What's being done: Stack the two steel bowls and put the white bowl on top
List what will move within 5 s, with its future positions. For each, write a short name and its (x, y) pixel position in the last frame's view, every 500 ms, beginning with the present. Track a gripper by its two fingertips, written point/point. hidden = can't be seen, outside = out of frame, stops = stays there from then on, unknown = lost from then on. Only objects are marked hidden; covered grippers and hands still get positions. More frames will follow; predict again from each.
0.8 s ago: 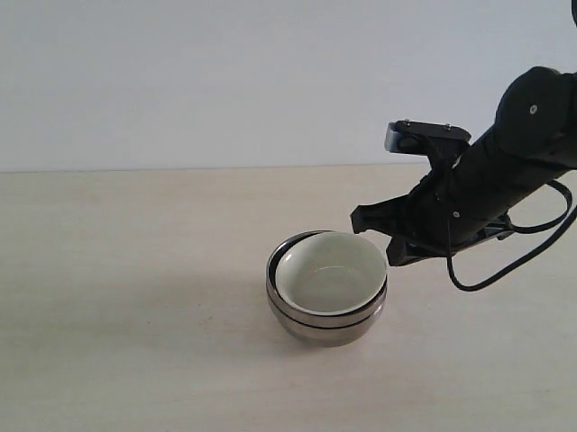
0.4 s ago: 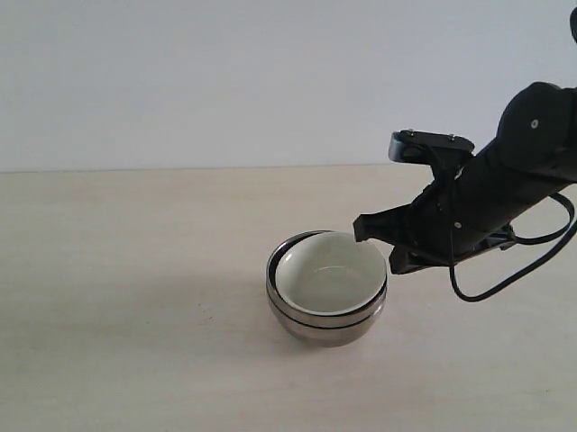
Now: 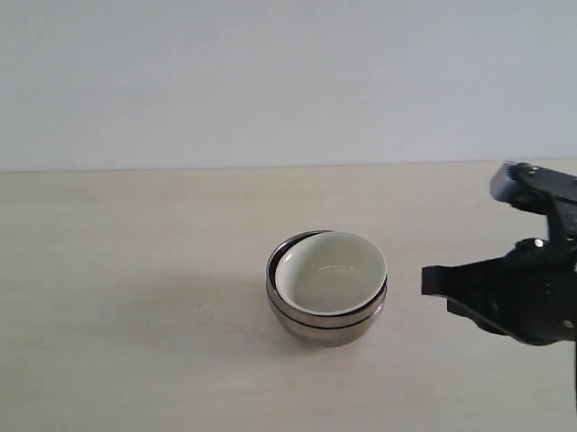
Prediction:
robot's right gripper: (452, 302)/(452, 302) (547, 311)/(547, 311) (569, 303)/(570, 303) outside outside outside outside outside outside stops

